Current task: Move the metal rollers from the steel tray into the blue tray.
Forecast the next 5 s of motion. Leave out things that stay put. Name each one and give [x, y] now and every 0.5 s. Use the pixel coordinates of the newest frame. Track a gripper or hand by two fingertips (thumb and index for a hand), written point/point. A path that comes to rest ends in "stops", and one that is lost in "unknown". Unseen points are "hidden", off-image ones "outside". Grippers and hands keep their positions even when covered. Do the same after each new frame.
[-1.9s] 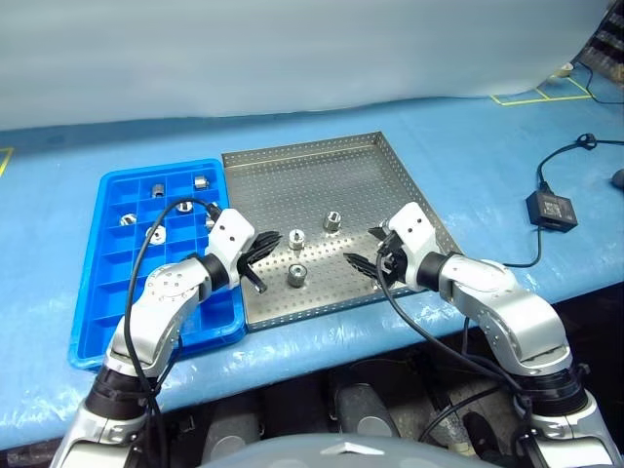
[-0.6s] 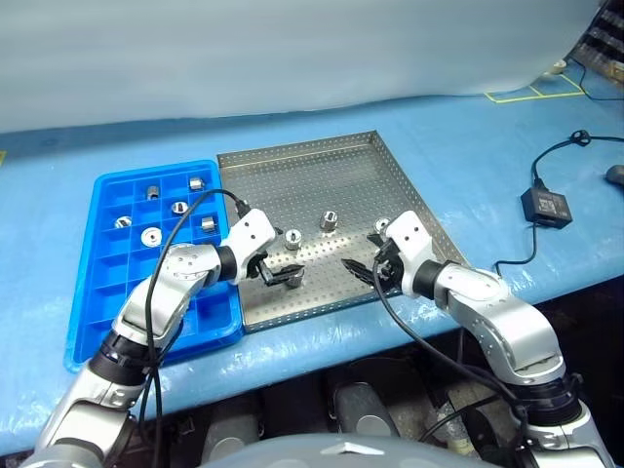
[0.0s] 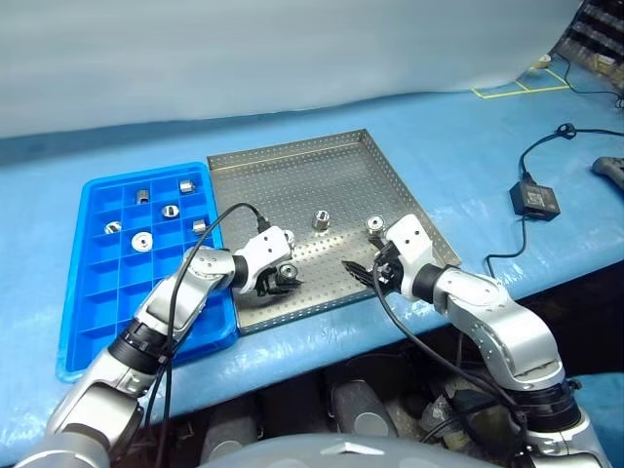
metal roller: [288, 274] [285, 269] [243, 224] [174, 235] hidden [125, 263] [119, 267] [113, 272] [114, 271] [135, 256] [157, 244]
metal roller: [287, 240] [286, 240] [287, 240] [307, 240] [317, 240] [310, 240] [300, 239] [295, 239] [276, 225] [209, 250] [137, 292]
metal roller: [321, 220] [320, 220] [322, 220] [343, 224] [354, 226] [347, 224] [336, 222] [331, 221] [331, 222] [350, 224] [371, 227]
metal roller: [375, 226] [373, 226] hidden [409, 236] [412, 237] hidden hidden [384, 228] hidden [406, 237] [426, 244]
metal roller: hidden [369, 279] hidden [403, 292] [404, 293] [396, 290] hidden hidden hidden [393, 290] hidden
left gripper: [292, 248]/[303, 283] [292, 256]/[299, 275] [247, 209]/[263, 223] [170, 225]/[190, 228] [141, 214]/[171, 215] [232, 210]/[260, 225] [293, 222]/[313, 247] [293, 228]/[309, 250] [271, 215]/[291, 231] [198, 243]/[227, 253] [139, 279]/[172, 283]
right gripper: [369, 240]/[341, 261] [367, 233]/[339, 255] [333, 238]/[313, 264] [339, 236]/[316, 259] [344, 236]/[321, 257] [354, 237]/[329, 259] [359, 241]/[333, 263] [356, 243]/[330, 266] [346, 241]/[322, 265] [311, 242]/[294, 273] [305, 247]/[289, 280]

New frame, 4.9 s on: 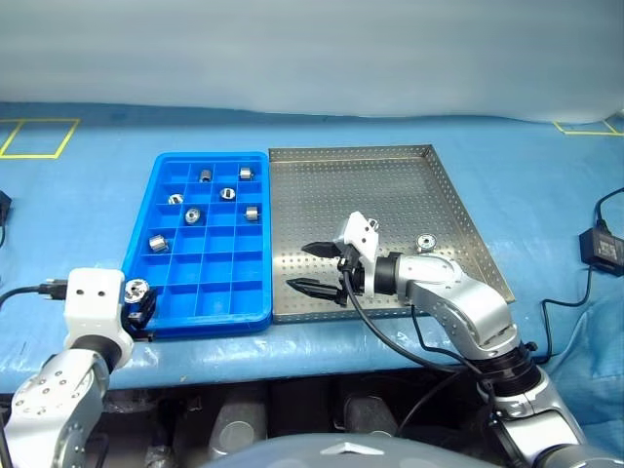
metal roller: [158, 244] [156, 245] [139, 255] [102, 280] [81, 296] [85, 293] hidden hidden [143, 253] [128, 224] [225, 238]
metal roller: [137, 292] hidden hidden [103, 347] [85, 365] [89, 362] hidden hidden hidden [125, 329] [124, 330]
metal roller: [371, 227] hidden hidden [324, 223] [304, 219] [291, 201] [234, 213] [177, 254] hidden [162, 283] [160, 285]
metal roller: [426, 244] [424, 243] [423, 243] hidden [358, 222] [361, 223] [384, 229] [410, 237] [414, 238] [403, 236] [394, 234]
metal roller: hidden hidden [413, 297] hidden [361, 273] hidden hidden hidden [405, 293] [396, 290] [389, 287]
left gripper: [123, 290]/[155, 292] [206, 237]/[241, 248] [284, 194]/[316, 211] [312, 196]/[335, 212] [306, 208]/[324, 221] [288, 191]/[308, 205] [225, 206]/[250, 216] [166, 249]/[192, 251] [205, 234]/[239, 245] [268, 226]/[301, 249] [291, 237]/[320, 261]
right gripper: [301, 249]/[286, 282] [322, 241]/[303, 271] [341, 239]/[318, 267] [352, 242]/[326, 268] [353, 240]/[326, 266] [344, 237]/[318, 262] [331, 238]/[309, 264] [324, 241]/[303, 268] [340, 238]/[317, 261] [376, 228]/[355, 245] [394, 223]/[375, 230]
human hand: outside outside outside outside outside outside outside [419, 179]/[413, 176] [264, 203]/[251, 206] [139, 214]/[122, 209] [226, 219]/[206, 219]

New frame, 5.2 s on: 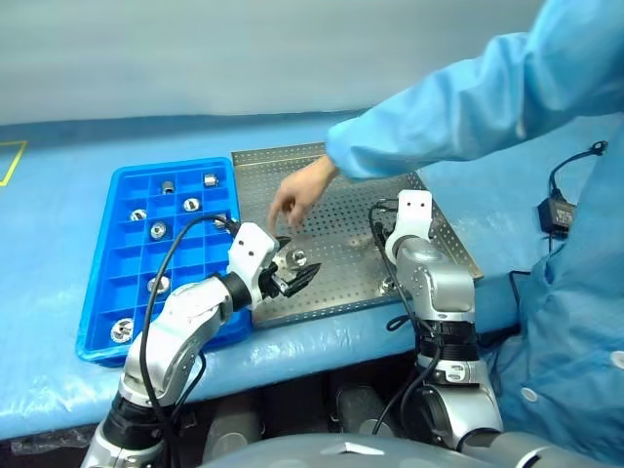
metal roller: [296, 259] [297, 263] [297, 265] [311, 266] hidden hidden hidden [299, 264] [297, 264] [305, 263] [310, 264]
metal roller: [123, 331] hidden hidden hidden hidden hidden hidden [131, 320] hidden [137, 314] [144, 310]
metal roller: [159, 286] hidden hidden [185, 272] [185, 271] hidden hidden [168, 279] [166, 280] [176, 275] [182, 271]
metal roller: [393, 233] [347, 219] [293, 210] [222, 220] [212, 235] [220, 243] hidden hidden hidden [212, 245] [218, 242]
metal roller: [388, 287] [390, 288] [391, 290] [414, 298] [415, 300] hidden hidden hidden hidden [408, 293] [411, 298]
metal roller: hidden hidden hidden [438, 272] [398, 248] hidden hidden [333, 235] [331, 223] [227, 275] [205, 295]
left gripper: [292, 239]/[321, 263] [250, 235]/[283, 255] [202, 233]/[240, 250] [166, 257]/[209, 266] [172, 259]/[214, 267] [216, 229]/[254, 245] [232, 228]/[268, 244] [247, 226]/[281, 244] [235, 229]/[270, 246] [145, 228]/[191, 238] [153, 235]/[197, 246]
right gripper: [396, 223]/[376, 226] [348, 209]/[329, 215] [293, 200]/[278, 209] [223, 212]/[212, 227] [216, 226]/[195, 244] [297, 217]/[276, 244] [315, 218]/[296, 239] [333, 218]/[316, 234] [331, 207]/[318, 220] [230, 261]/[215, 290] [208, 283]/[192, 306]
human hand: [293, 225]/[271, 232] [389, 212]/[375, 218] [461, 208]/[453, 213] [449, 279]/[424, 264] [405, 256]/[384, 245] [383, 232]/[366, 210] [433, 238]/[424, 222] [482, 244]/[483, 234] [490, 244]/[492, 236] [499, 251]/[502, 243] [507, 255]/[510, 248]

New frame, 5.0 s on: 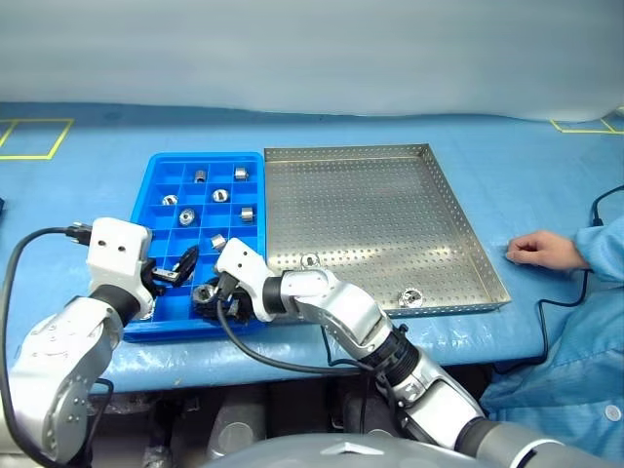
metal roller: [310, 264] [308, 264] [301, 264] [294, 265] [293, 265] [296, 265] [294, 265] hidden hidden [316, 265] [293, 265]
metal roller: [144, 310] hidden hidden [126, 325] [123, 329] [128, 327] [126, 329] [136, 321] [145, 314] hidden [124, 331]
metal roller: [182, 271] [180, 272] [173, 277] [164, 283] [161, 286] [166, 284] [164, 286] [174, 280] [183, 275] hidden [161, 287]
metal roller: [218, 242] [219, 242] hidden [199, 250] [196, 252] [201, 251] [198, 252] [208, 248] [218, 244] hidden [197, 253]
metal roller: [411, 298] [411, 299] hidden [395, 291] [393, 289] [393, 292] [382, 275] [326, 274] [269, 273] [248, 276] hidden
metal roller: [205, 295] [209, 303] [207, 306] hidden hidden hidden hidden hidden [215, 304] [215, 305] [197, 316]
left gripper: [153, 235]/[197, 246] [199, 234]/[238, 247] [273, 239]/[305, 258] [302, 249]/[331, 273] [305, 252]/[336, 274] [302, 254]/[332, 274] [292, 252]/[323, 270] [242, 239]/[278, 254] [192, 226]/[234, 238] [239, 214]/[278, 229] [287, 230]/[315, 254]
right gripper: [208, 283]/[192, 306] [262, 245]/[245, 273] [358, 224]/[335, 238] [397, 226]/[371, 246] [398, 232]/[380, 275] [391, 244]/[380, 289] [379, 232]/[371, 274] [333, 235]/[317, 266] [287, 238]/[263, 259] [314, 197]/[286, 221] [337, 243]/[313, 269]
human hand: [507, 255]/[510, 248] [505, 254]/[508, 247] [495, 248]/[497, 240] [484, 241]/[486, 234] [479, 238]/[481, 230] [516, 256]/[515, 249] [551, 252]/[548, 243] [549, 262]/[544, 257] [548, 272]/[541, 271] [546, 276]/[539, 277] [515, 251]/[508, 254]

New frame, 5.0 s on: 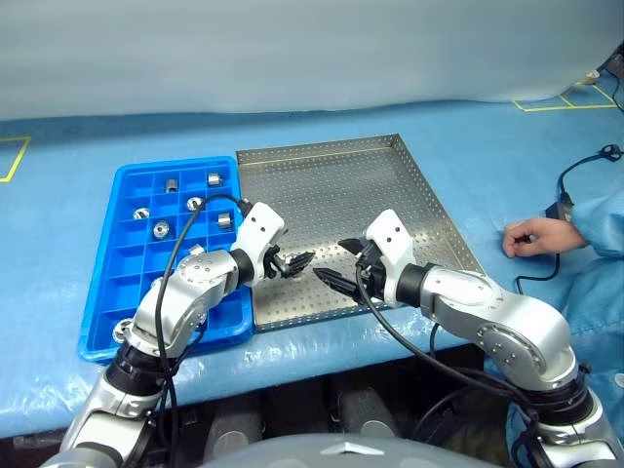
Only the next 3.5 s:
metal roller: [293, 265] [290, 264] [288, 259] [276, 229] [207, 229] hidden hidden [149, 254]
metal roller: [124, 331] [123, 332] [122, 333] [122, 333] hidden [148, 310] hidden hidden
metal roller: [161, 287] [159, 289] [158, 289] hidden [168, 285] [186, 273] [181, 275] hidden
metal roller: [197, 253] [194, 254] [193, 254] hidden hidden [221, 243] [217, 245] [215, 246]
metal roller: hidden hidden hidden [224, 283] [231, 280] [247, 273] stops
metal roller: [197, 316] hidden hidden [195, 317] [198, 313] [215, 304] [210, 307] [210, 307]
left gripper: [287, 230]/[315, 254] [292, 244]/[310, 267] [293, 248]/[304, 260] [288, 220]/[297, 227] [207, 218]/[221, 223] [139, 241]/[158, 240] [166, 224]/[200, 227] [209, 207]/[247, 214]
right gripper: [337, 243]/[313, 269] [336, 236]/[310, 263] [337, 231]/[310, 258] [332, 236]/[305, 263] [297, 261]/[282, 302] [299, 243]/[282, 278] [315, 235]/[295, 267] [327, 230]/[305, 260]
human hand: [515, 251]/[508, 254] [523, 257]/[514, 260] [520, 260]/[512, 261] [561, 263]/[554, 260] outside outside outside outside

